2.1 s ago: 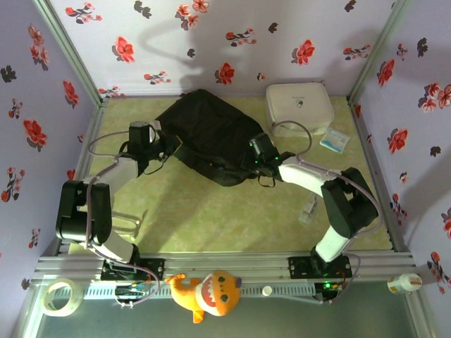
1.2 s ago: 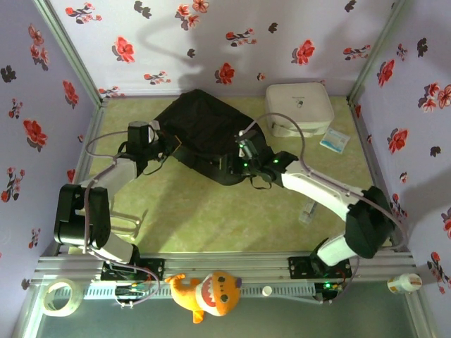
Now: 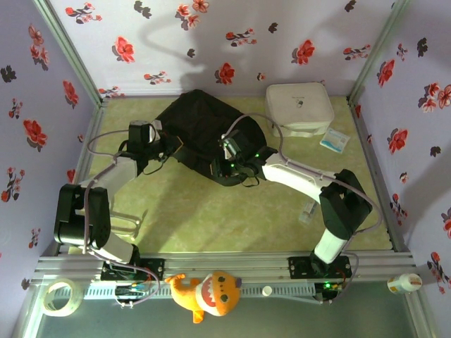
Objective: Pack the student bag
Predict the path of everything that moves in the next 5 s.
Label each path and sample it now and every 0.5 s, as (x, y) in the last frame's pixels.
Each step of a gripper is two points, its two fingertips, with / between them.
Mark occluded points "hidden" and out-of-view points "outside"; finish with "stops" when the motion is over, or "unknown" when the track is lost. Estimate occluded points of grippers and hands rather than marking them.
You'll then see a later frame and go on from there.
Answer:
robot's left gripper: (182, 143)/(182, 143) (183, 142)/(183, 142) (183, 142)/(183, 142) (183, 142)/(183, 142) (182, 141)/(182, 141) (184, 143)/(184, 143) (184, 145)/(184, 145) (179, 146)/(179, 146) (177, 150)/(177, 150) (160, 146)/(167, 137) (182, 165)/(187, 154)
robot's right gripper: (215, 170)/(224, 169) (218, 172)/(224, 171) (218, 167)/(223, 166) (221, 165)/(221, 165) (233, 165)/(233, 165) (246, 166)/(246, 166) (242, 169)/(242, 169) (245, 168)/(245, 168) (255, 169)/(255, 169) (223, 166)/(223, 166) (217, 164)/(217, 164)

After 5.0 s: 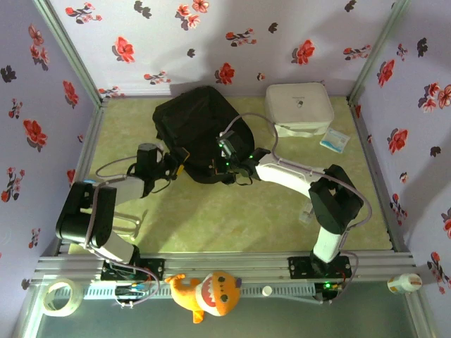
robot's left gripper: (183, 165)/(188, 154) (190, 159)/(190, 159) (191, 159)/(191, 159) (191, 159)/(191, 159) (177, 161)/(184, 152) (185, 170)/(192, 158) (190, 164)/(190, 164) (193, 166)/(193, 166) (182, 168)/(187, 161) (198, 179)/(202, 171) (205, 178)/(208, 173)
robot's right gripper: (217, 164)/(217, 164) (220, 166)/(220, 166) (230, 165)/(230, 165) (238, 166)/(238, 166) (218, 166)/(218, 166) (202, 163)/(202, 163) (215, 169)/(215, 169) (229, 173)/(229, 173) (227, 176)/(227, 176) stops

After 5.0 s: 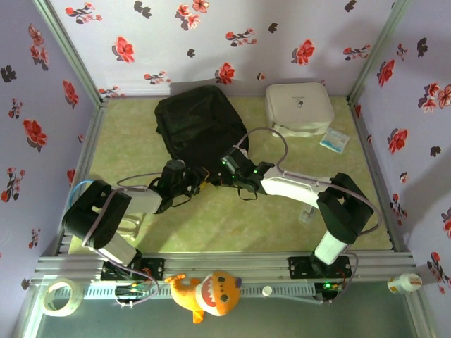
black backpack: (202, 134) (200, 134) (198, 134) (193, 134) (190, 132) (191, 132) (191, 134) (192, 137) (193, 140) (193, 145) (197, 150)
robot's left gripper: (205, 179)/(208, 173) (200, 175)/(201, 174) (194, 175)/(194, 174) (163, 172)/(168, 164) (161, 178)/(170, 164) (172, 175)/(175, 170) (173, 171)/(173, 170) (172, 177)/(173, 177) (176, 183)/(177, 182) (177, 187)/(178, 186) (175, 186)/(183, 182)
robot's right gripper: (227, 177)/(227, 177) (233, 174)/(233, 174) (248, 164)/(248, 164) (216, 170)/(216, 170) (194, 168)/(194, 168) (199, 169)/(199, 169) (220, 165)/(220, 165) (233, 156)/(233, 156) (235, 151)/(235, 151) (237, 151)/(237, 151) (251, 171)/(251, 171)

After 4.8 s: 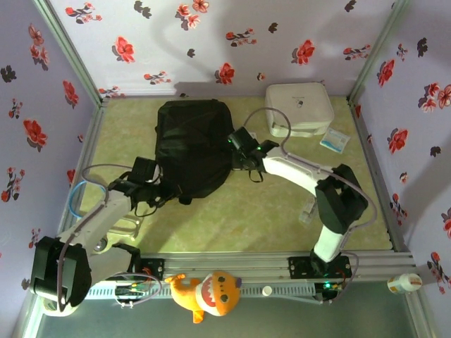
black backpack: (194, 149) (201, 153) (206, 155) (207, 156) (208, 156) (208, 156) (208, 157) (208, 158) (207, 157) (202, 161) (200, 163)
robot's left gripper: (173, 197)/(179, 193) (182, 164)/(194, 161) (213, 135)/(224, 137) (222, 140)/(229, 143) (219, 146)/(226, 150) (219, 145)/(221, 146) (220, 141)/(220, 141) (204, 141)/(204, 141) (177, 144)/(177, 144) (163, 155)/(170, 154) (138, 154)/(163, 149)
robot's right gripper: (243, 161)/(243, 161) (249, 165)/(265, 168) (244, 145)/(256, 152) (242, 151)/(244, 153) (241, 153)/(243, 155) (240, 155)/(242, 156) (240, 156)/(242, 157) (245, 158)/(245, 158) (248, 155)/(248, 155) (245, 147)/(260, 150) (289, 182)/(311, 190)

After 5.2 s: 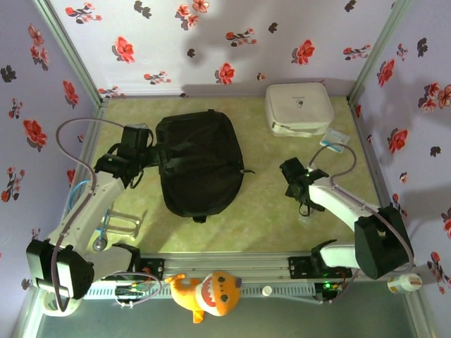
clear plastic stationery case: (309, 208) (309, 208) (303, 204) (295, 197) (260, 173) (238, 166) (237, 166) (218, 141) (219, 132) (218, 133) (221, 137)
robot's left gripper: (137, 155)/(163, 150) (140, 155)/(166, 149) (143, 155)/(169, 150) (158, 158)/(182, 153) (209, 155)/(224, 147) (231, 154)/(239, 150) (234, 153)/(236, 151) (212, 130)/(214, 128) (211, 119)/(211, 116) (208, 121)/(208, 117) (160, 149)/(170, 136)
robot's right gripper: (298, 192)/(320, 201) (299, 200)/(315, 210) (297, 200)/(309, 208) (294, 195)/(304, 202) (253, 169)/(265, 172) (233, 166)/(243, 166) (226, 165)/(241, 164) (228, 145)/(238, 152) (220, 135)/(223, 142) (220, 136)/(220, 139) (227, 142)/(228, 144)

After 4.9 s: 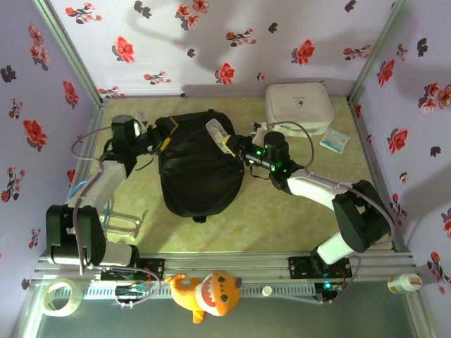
black backpack: (200, 163) (205, 161) (217, 156) (217, 156) (217, 156) (217, 156) (217, 156) (215, 157) stops
clear plastic stationery case: (220, 137) (225, 140) (230, 142) (235, 141) (235, 149) (231, 149) (227, 156) (225, 161) (222, 160) (219, 154) (215, 150)
robot's left gripper: (170, 138)/(177, 125) (166, 192)/(177, 180) (197, 191)/(207, 181) (187, 156)/(203, 154) (193, 137)/(203, 141) (197, 140)/(201, 142) (201, 140)/(201, 140) (200, 138)/(200, 138) (201, 139)/(201, 139) (199, 139)/(199, 139) (197, 141)/(197, 141)
robot's right gripper: (224, 140)/(226, 143) (231, 144)/(233, 146) (234, 145)/(236, 147) (239, 144)/(241, 146) (238, 153)/(241, 155) (234, 153)/(237, 155) (230, 160)/(233, 162) (228, 164)/(231, 166) (228, 162)/(230, 164) (219, 149)/(220, 152) (224, 151)/(230, 158)

